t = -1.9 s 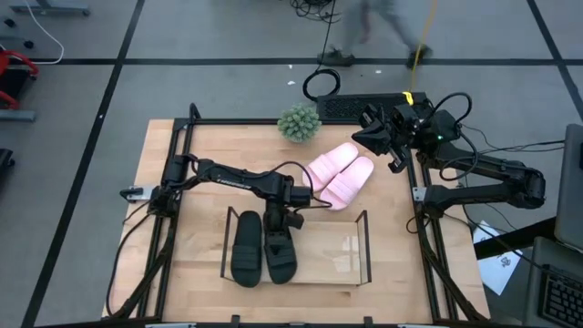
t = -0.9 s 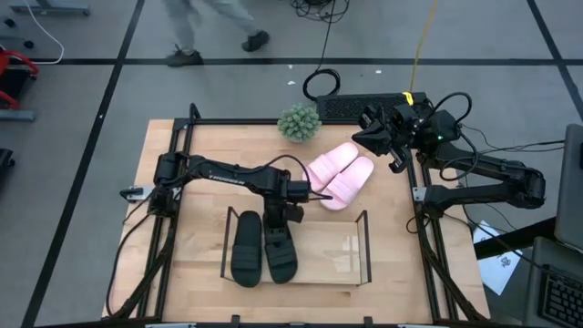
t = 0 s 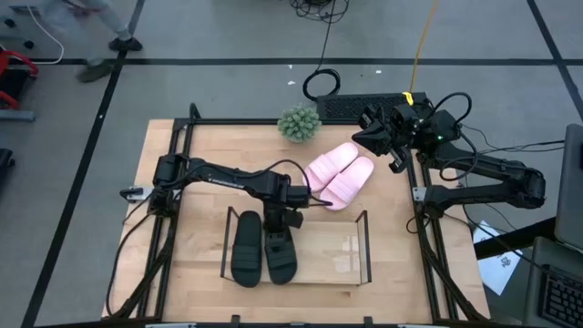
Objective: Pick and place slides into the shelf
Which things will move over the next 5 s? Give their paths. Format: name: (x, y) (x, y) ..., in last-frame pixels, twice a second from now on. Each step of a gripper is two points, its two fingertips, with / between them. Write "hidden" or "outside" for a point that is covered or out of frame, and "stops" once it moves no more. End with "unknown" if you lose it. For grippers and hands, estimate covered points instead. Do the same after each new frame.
robot's left gripper: (276, 249)/(276, 253) (276, 249)/(276, 253) (279, 247)/(280, 251) (279, 233)/(280, 237) (280, 197)/(281, 201) (266, 149)/(268, 152) (259, 133)/(261, 136) (271, 117)/(273, 121) stops
robot's right gripper: (356, 137)/(355, 136) (356, 137)/(355, 136) (356, 137)/(355, 136) (355, 137)/(355, 136) (342, 146)/(342, 146) (333, 143)/(333, 143) (321, 140)/(321, 140) (325, 138)/(325, 137) (331, 149)/(331, 147) (328, 162)/(328, 162) (325, 159)/(328, 158)

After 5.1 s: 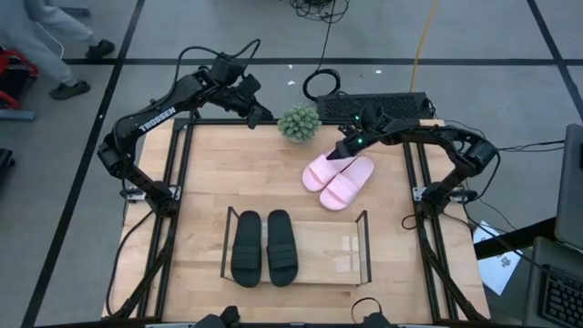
pink slide: (329, 167) (329, 167) (329, 167) (324, 168) (327, 161) (320, 189) (315, 214) (313, 231) (312, 242) (314, 246) (314, 249)
robot's left gripper: (271, 114)/(273, 117) (271, 114)/(273, 117) (271, 114)/(273, 117) (271, 114)/(273, 118) (261, 124)/(263, 127) (249, 130)/(252, 133) (248, 131)/(251, 134) (250, 135)/(252, 138) stops
robot's right gripper: (326, 158)/(329, 157) (326, 163)/(330, 161) (320, 169)/(324, 167) (316, 171)/(316, 170) (322, 164)/(322, 164) (325, 192)/(325, 192) (318, 221)/(318, 221) (316, 245)/(316, 245) (318, 254)/(318, 254) (317, 257)/(317, 257) (318, 260)/(318, 260)

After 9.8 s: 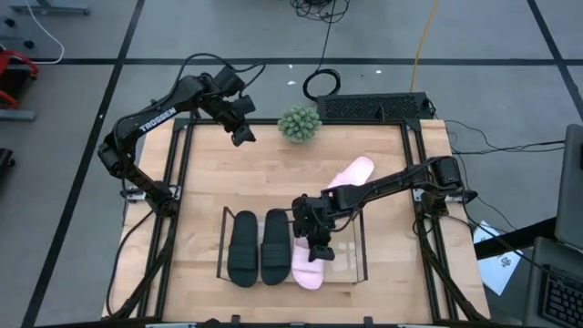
robot's right gripper: (309, 261)/(309, 261) (309, 264)/(309, 264) (309, 264)/(309, 264) (310, 260)/(310, 260) (310, 263)/(310, 263) (309, 262)/(309, 262) (308, 262)/(308, 262) (309, 263)/(307, 261) (308, 263)/(306, 258) (306, 258)/(303, 252) (301, 244)/(299, 238)

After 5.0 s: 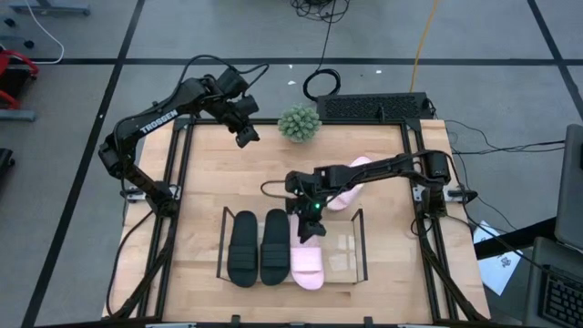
pink slide: (347, 183) (347, 183) (347, 183) (347, 183) (347, 183) (346, 186) (344, 190) (344, 190) (344, 190) (344, 183) (342, 169)
robot's right gripper: (301, 244)/(299, 238) (310, 207)/(309, 201) (340, 178)/(343, 173) (349, 179)/(352, 174) (344, 183)/(347, 179) (340, 187)/(342, 184) (340, 187)/(341, 187) (339, 189)/(341, 184) (339, 194)/(340, 190) (339, 192)/(339, 192) (338, 173)/(338, 173)

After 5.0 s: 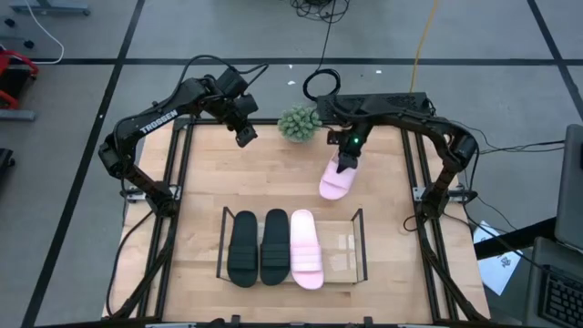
pink slide: (342, 169) (340, 199) (338, 224) (336, 242) (338, 251) stops
robot's right gripper: (338, 173)/(338, 173) (339, 192)/(339, 192) (338, 233)/(338, 233) (336, 247)/(336, 247) (337, 258)/(337, 258) (338, 259)/(338, 259) (339, 259)/(339, 259) (337, 260)/(337, 260) (339, 261)/(339, 261) (336, 262)/(336, 262) (334, 258)/(334, 258)

